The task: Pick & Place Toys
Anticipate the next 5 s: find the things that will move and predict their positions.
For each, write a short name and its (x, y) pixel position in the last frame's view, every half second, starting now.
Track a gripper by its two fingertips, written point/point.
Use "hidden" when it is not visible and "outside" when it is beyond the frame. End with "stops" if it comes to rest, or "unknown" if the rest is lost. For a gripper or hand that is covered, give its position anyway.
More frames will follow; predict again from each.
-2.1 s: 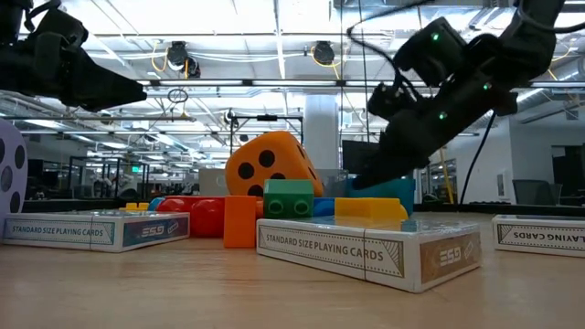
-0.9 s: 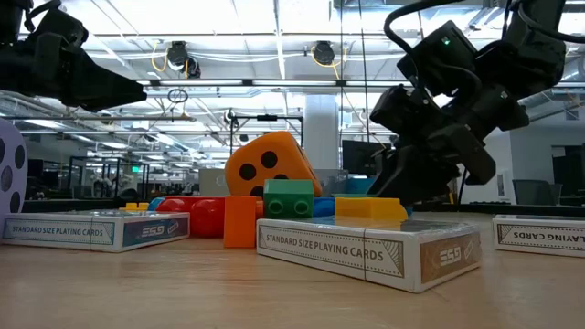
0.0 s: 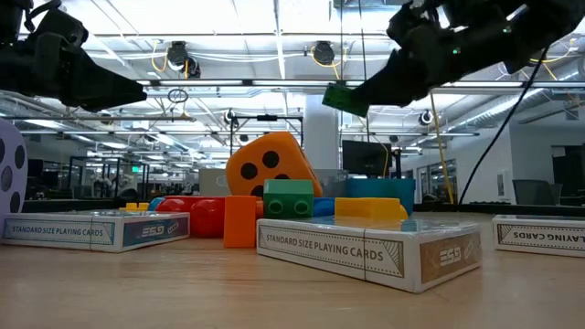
green toy brick: (346, 100) (371, 154) (378, 169) hidden hidden hidden hidden hidden hidden hidden hidden
robot's right gripper: (352, 97)/(352, 100) (364, 151)/(370, 152) (376, 165)/(388, 167) (352, 147)/(365, 153) (334, 113)/(338, 125) (321, 190)/(322, 190) (385, 183)/(383, 181) (384, 178)/(384, 179) (394, 192)/(395, 195) (385, 206)/(385, 207) (390, 209)/(387, 208)

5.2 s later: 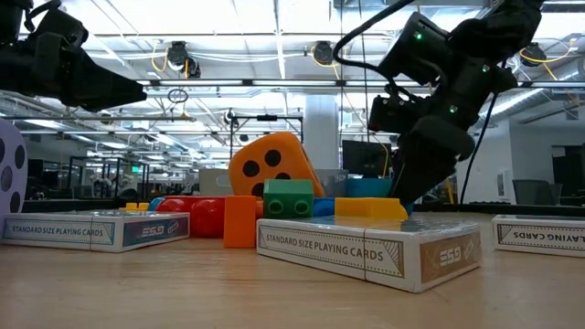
yellow toy brick: hidden hidden hidden hidden hidden hidden hidden hidden hidden (353, 139) (364, 152)
robot's right gripper: (393, 207)/(388, 208) (366, 132)/(370, 137) (360, 141)/(374, 139) (356, 166)/(373, 165) (339, 124)/(349, 135) (345, 168)/(345, 170) (352, 201)/(353, 200) (355, 209)/(355, 209) (359, 209)/(358, 208) (352, 141)/(355, 142) (363, 136)/(371, 136)

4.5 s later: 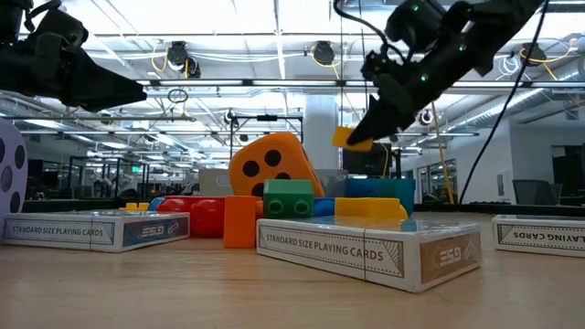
yellow toy brick: (353, 139) (364, 152) (375, 165) (376, 171) hidden hidden hidden hidden hidden hidden hidden
red and white playing card box: (554, 236) (554, 236) (554, 236) (554, 236) (554, 236) (554, 236) (554, 236) (554, 236) (555, 237) (556, 237) (452, 224)
robot's right gripper: (352, 141)/(355, 142) (363, 136)/(371, 136) (374, 167)/(383, 167) (369, 169)/(383, 170) (364, 167)/(379, 168) (336, 125)/(343, 133) (328, 92)/(329, 104) (442, 34)/(395, 67) (532, 166)/(527, 167) (534, 211)/(533, 211) (412, 205)/(412, 205)

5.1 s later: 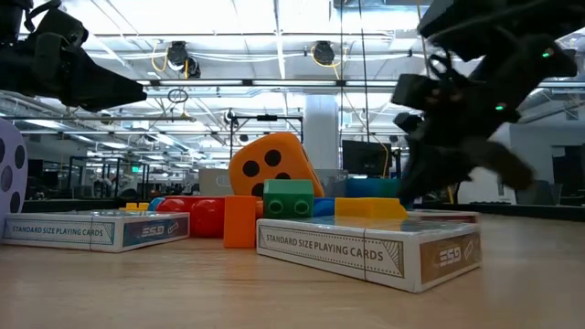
yellow toy brick: (370, 218) (370, 218) (370, 218) (367, 218) (365, 205) (367, 118) (366, 108) (367, 138) hidden hidden hidden
red and white playing card box: (429, 223) (416, 221) stops
robot's right gripper: (397, 198)/(397, 198) (359, 156)/(358, 155) (392, 154)/(366, 162) (414, 223)/(376, 217) (401, 221)/(384, 217) (394, 111)/(380, 114) (368, 93)/(371, 95) (380, 162)/(388, 161) (366, 155)/(379, 154) (344, 106)/(350, 115) (337, 107)/(336, 117)

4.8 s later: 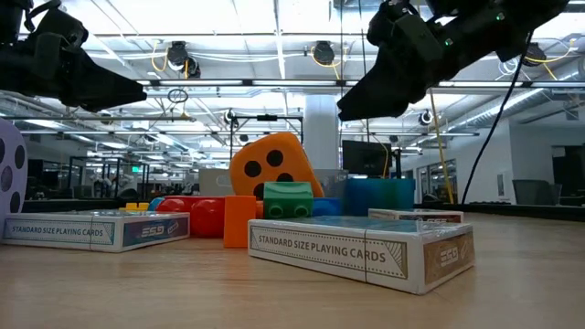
robot's left gripper: (148, 96)/(144, 88) (148, 96)/(144, 88) (148, 96)/(144, 88) (148, 96)/(144, 88) (148, 95)/(144, 88) (148, 96)/(144, 88) (148, 96)/(144, 88) (148, 95)/(142, 87) (148, 48)/(142, 28) (188, 40)/(176, 14) outside
robot's right gripper: (343, 105)/(343, 116) (331, 107)/(326, 125) (315, 150)/(314, 152) (294, 104)/(305, 121) (285, 102)/(294, 112) (293, 135)/(293, 136) (348, 145)/(348, 145) (390, 75)/(390, 75) (401, 61)/(401, 61) (396, 54)/(396, 54) (396, 53)/(396, 53)

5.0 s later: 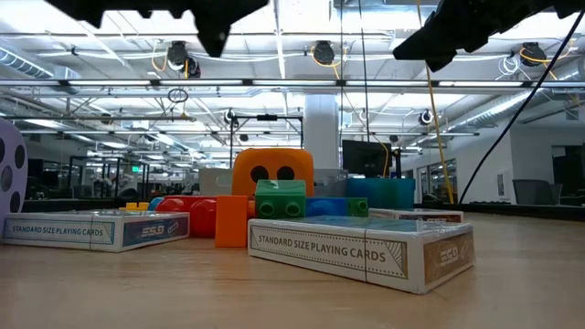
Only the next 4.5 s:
orange foam die: (272, 188) (272, 188) (272, 188) (272, 188) (279, 188) (282, 187) (279, 170) (267, 103) (240, 104) (237, 156)
robot's left gripper: outside (289, 83)/(288, 79) (290, 143)/(285, 167) (283, 130)/(284, 152) (272, 163)/(277, 185) (267, 175)/(270, 189) (272, 149)/(276, 158) (263, 62)/(270, 67) (233, 97)/(243, 103) (235, 155)/(245, 161)

